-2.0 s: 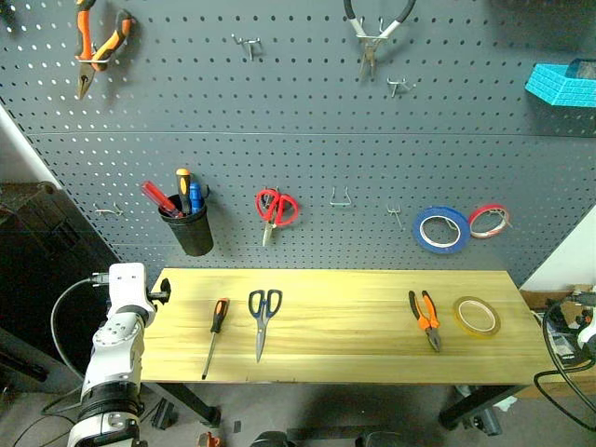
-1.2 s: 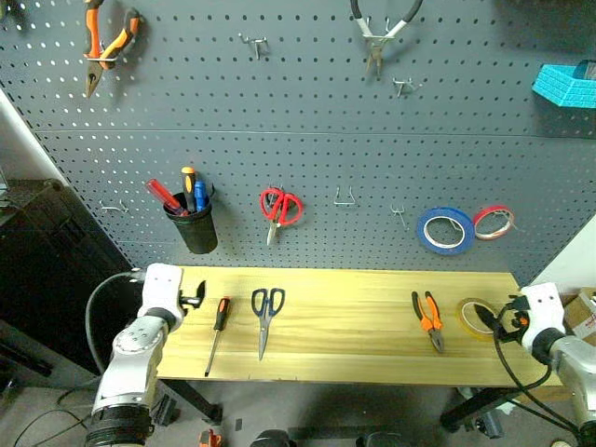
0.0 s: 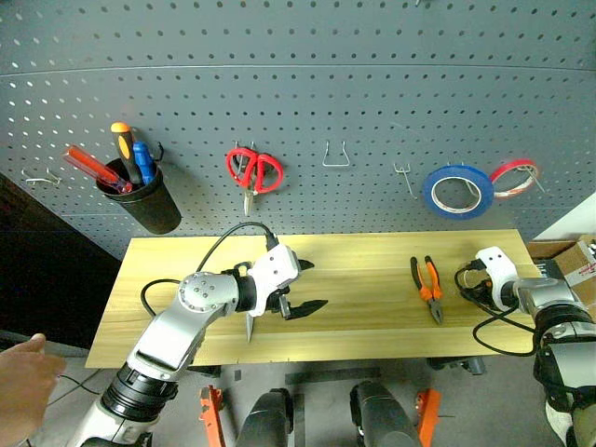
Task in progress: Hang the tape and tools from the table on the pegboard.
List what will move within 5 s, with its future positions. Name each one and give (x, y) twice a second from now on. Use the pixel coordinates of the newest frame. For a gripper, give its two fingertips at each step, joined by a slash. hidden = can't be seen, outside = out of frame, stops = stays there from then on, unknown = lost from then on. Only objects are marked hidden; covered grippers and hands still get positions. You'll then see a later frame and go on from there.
yellow tape roll: (482, 282) (491, 278) (476, 245) (438, 217) (400, 188) (397, 188) (391, 188) (388, 187) (401, 189) stops
orange and black pliers: (428, 289) (433, 290) (431, 289) (428, 287) (425, 286) (424, 285) (424, 285) (392, 277) (343, 96) (332, 68) (335, 128)
left gripper: (329, 301)/(315, 265) (337, 295)/(323, 257) (333, 284)/(317, 246) (323, 275)/(307, 239) (313, 266)/(296, 231) (317, 273)/(302, 238) (318, 276)/(304, 240) (291, 277)/(272, 248) (277, 248)/(250, 222) (293, 228)/(264, 203) (292, 225)/(263, 202)
right gripper: (463, 292)/(489, 285) (484, 293)/(494, 288) (470, 283)/(491, 278) (436, 280)/(471, 275) (402, 277)/(451, 272) (413, 281)/(445, 278) (416, 280)/(434, 278) (380, 271)/(400, 267) (319, 95)/(362, 82) (308, 66)/(356, 52) (316, 126)/(356, 115)

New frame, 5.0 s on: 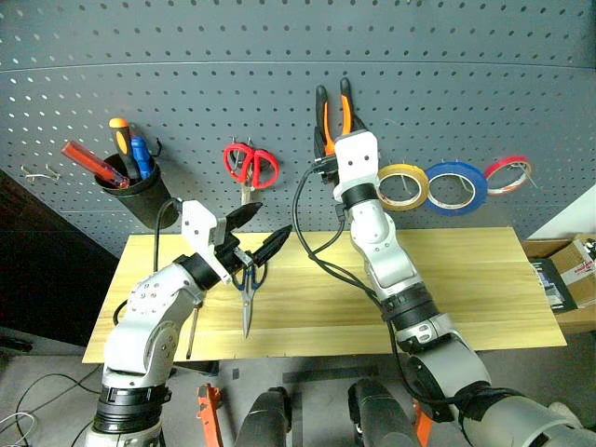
orange and black pliers: (335, 128) (335, 143) (331, 142) (333, 142) (332, 142) (333, 143) (340, 143) (340, 143) (338, 143) (335, 143) (331, 143)
blue-handled scissors: (249, 291) (248, 291) (247, 291) (248, 291) (245, 286) (242, 257) (258, 217) (256, 191) (251, 182) stops
left gripper: (292, 225)/(263, 202) (280, 238)/(251, 224) (257, 295)/(225, 286) (258, 303)/(228, 299) (250, 294)/(236, 292) (241, 271)/(232, 268) (252, 239)/(240, 231) (256, 240)/(231, 225) (226, 276)/(187, 270) (215, 293)/(179, 289) (207, 291)/(190, 289)
right gripper: (316, 126)/(356, 115) (316, 170)/(363, 155) (308, 248)/(347, 230) (302, 272)/(336, 250) (313, 290)/(342, 265) (326, 295)/(352, 264) (326, 293)/(350, 252) (324, 272)/(349, 232) (316, 292)/(344, 266) (272, 298)/(296, 258) (262, 297)/(284, 252)

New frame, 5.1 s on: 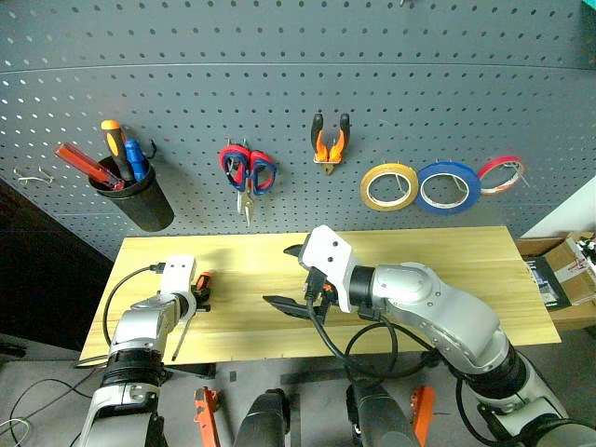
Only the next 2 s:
yellow tape roll: (388, 187) (403, 188) (405, 190) (404, 192) (408, 197)
orange and black pliers: (330, 143) (342, 144) (346, 145) (346, 146) (351, 152)
blue-handled scissors: (248, 182) (256, 180) (259, 179) (261, 180) (268, 183)
black and orange screwdriver: (193, 311) (184, 268) (161, 113) (115, 108) (141, 154)
left gripper: (206, 290)/(194, 288) (199, 246)/(184, 243) (171, 85)/(149, 82) (124, 72)/(95, 72) (167, 76)/(95, 70)
right gripper: (262, 297)/(283, 250) (270, 277)/(292, 230) (275, 250)/(296, 199) (274, 225)/(300, 173) (292, 218)/(319, 170)

